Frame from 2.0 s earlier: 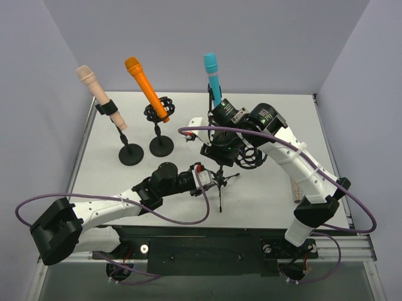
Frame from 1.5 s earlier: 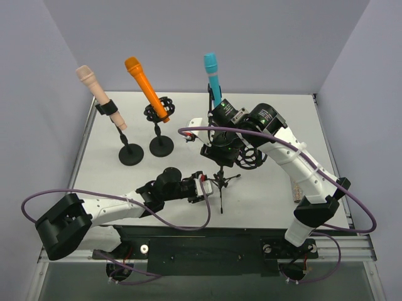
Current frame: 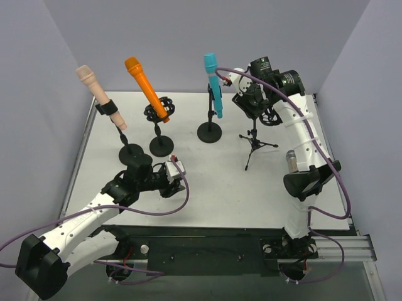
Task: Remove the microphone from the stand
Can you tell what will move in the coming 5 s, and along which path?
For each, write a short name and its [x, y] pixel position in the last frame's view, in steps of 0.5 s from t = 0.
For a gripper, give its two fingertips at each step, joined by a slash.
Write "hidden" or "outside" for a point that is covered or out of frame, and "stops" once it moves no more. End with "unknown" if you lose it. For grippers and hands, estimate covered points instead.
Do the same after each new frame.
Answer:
blue microphone: [214, 85] [214, 85] [214, 85] [214, 85] [214, 85] [214, 85] [214, 85] [214, 86] [220, 111] [226, 137] [228, 136]
round-base stand with clip holder: [210, 120] [210, 120] [210, 120] [210, 120] [210, 120] [210, 120] [210, 120] [210, 120] [215, 143] [220, 168] [220, 168]
robot's left gripper: [182, 179]/[185, 188] [182, 179]/[185, 189] [182, 180]/[186, 189] [182, 180]/[186, 189] [179, 168]/[184, 184] [164, 170]/[169, 192] [157, 165]/[168, 183] [154, 162]/[166, 179] [162, 155]/[173, 172] [174, 152]/[184, 170] [193, 136]/[202, 155]
robot's right gripper: [249, 115]/[253, 110] [264, 108]/[269, 104] [256, 95]/[272, 88] [264, 72]/[287, 66] [257, 133]/[276, 121] [228, 111]/[248, 102] [203, 92]/[221, 83] [207, 97]/[213, 94] [221, 136]/[225, 130] [222, 162]/[226, 147] [230, 159]/[240, 138]

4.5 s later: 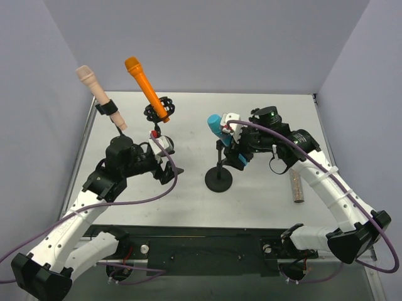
blue microphone: [227, 139] [229, 136] [229, 136] [229, 137] [234, 135] [265, 116] [301, 119] [320, 161] [319, 166] [317, 172] [315, 176]
robot's left gripper: [174, 152]/[184, 170] [194, 135]/[203, 155] [210, 134]/[217, 153] [222, 137]/[226, 149] [221, 142]/[224, 148] [220, 138]/[223, 144] [219, 138]/[223, 148] [218, 134]/[223, 146] [208, 134]/[214, 148] [202, 137]/[207, 151] [203, 136]/[209, 151]
robot's right gripper: [222, 163]/[227, 147] [231, 159]/[241, 138] [224, 140]/[235, 121] [217, 142]/[224, 128] [218, 140]/[221, 133] [249, 108]/[255, 103] [292, 113]/[301, 110] [316, 152]/[324, 151] [313, 161]/[320, 161] [310, 169]/[317, 169] [308, 171]/[320, 171]

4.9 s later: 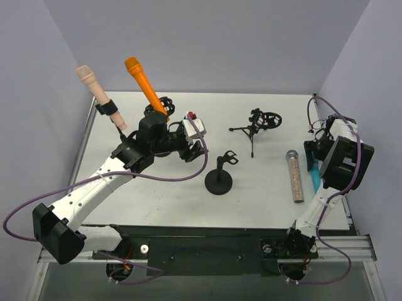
round-base stand with clip holder: [220, 174] [220, 174] [220, 174] [220, 174] [220, 174] [220, 172] [220, 170] [230, 146] [231, 139] stops
robot's left gripper: [202, 136]/[208, 151] [214, 143]/[218, 157] [214, 150]/[218, 163] [189, 162]/[194, 176] [174, 165]/[180, 177] [175, 166]/[181, 178] [174, 165]/[180, 178] [172, 165]/[179, 177] [169, 169]/[175, 181] [156, 174]/[162, 188] [148, 171]/[156, 184]
robot's right gripper: [308, 171]/[320, 171] [312, 155]/[327, 156] [283, 137]/[299, 129] [226, 165]/[229, 149] [225, 169]/[224, 157] [220, 165]/[220, 159] [221, 159]/[221, 157] [231, 132]/[232, 131] [223, 118]/[235, 111] [207, 112]/[223, 95] [151, 101]/[168, 86]

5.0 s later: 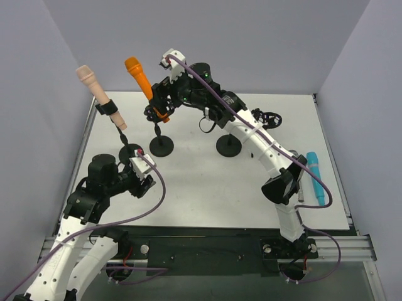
orange microphone: [147, 88] [147, 88] [145, 90] [145, 78] [166, 65] [253, 101] [273, 127] [290, 152] [307, 175] [306, 177] [305, 178]
robot's left gripper: [147, 170]/[156, 182] [141, 133]/[154, 137] [146, 116]/[159, 120] [150, 116]/[161, 121] [147, 119]/[160, 125] [145, 106]/[160, 116] [145, 92]/[161, 103] [144, 96]/[160, 107] [143, 101]/[159, 112] stops
robot's right gripper: [150, 102]/[167, 86] [140, 95]/[158, 81] [140, 99]/[150, 92] [140, 84]/[145, 81] [161, 71]/[166, 69] [248, 105]/[254, 102] [319, 150]/[325, 152] [308, 174]/[314, 175] [303, 177]/[308, 177] [303, 176]/[309, 175] [301, 179]/[308, 179]

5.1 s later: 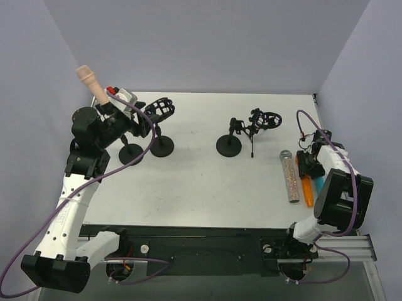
round-base stand with cage shock mount: [161, 127] [161, 127] [161, 127] [161, 127] [161, 127] [161, 128] [158, 131] [184, 149] [210, 168] [222, 175] [222, 175]
robot's left gripper: [144, 103]/[159, 115] [144, 104]/[159, 115] [139, 105]/[157, 114] [140, 97]/[158, 102] [134, 99]/[152, 107] [124, 108]/[143, 119] [126, 109]/[145, 120] [130, 115]/[148, 125] [144, 125]/[158, 137] [147, 127]/[160, 140] [153, 133]/[165, 146]
robot's right gripper: [301, 179]/[309, 179] [300, 179]/[308, 179] [303, 150]/[318, 152] [246, 127]/[261, 122] [181, 98]/[196, 93] [158, 103]/[171, 98] [165, 103]/[167, 102] [180, 117]/[182, 116] [212, 145]/[213, 142] [223, 150]/[226, 134] [202, 146]/[208, 127]

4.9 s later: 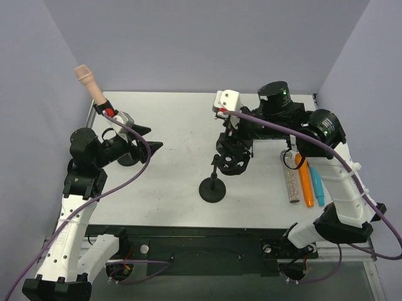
round-base stand with cage shock mount: [222, 175] [222, 175] [222, 175] [223, 175] [226, 175] [225, 176] [224, 177] [221, 172] [219, 168] [219, 166] [214, 163]
robot's left gripper: [150, 129]/[163, 143] [157, 151]/[168, 165] [157, 154]/[168, 168] [158, 154]/[168, 167] [162, 155]/[171, 167] [167, 155]/[175, 168] [175, 157]/[181, 173] [192, 162]/[197, 180] [203, 164]/[208, 179] [207, 164]/[208, 166] [198, 156]/[200, 161]
robot's right gripper: [216, 148]/[221, 129] [201, 159]/[207, 145] [201, 161]/[206, 146] [211, 167]/[216, 153] [220, 165]/[223, 157] [222, 165]/[224, 159] [222, 170]/[222, 163] [215, 161]/[216, 154] [217, 159]/[218, 152] [221, 158]/[223, 152] [217, 156]/[222, 154]

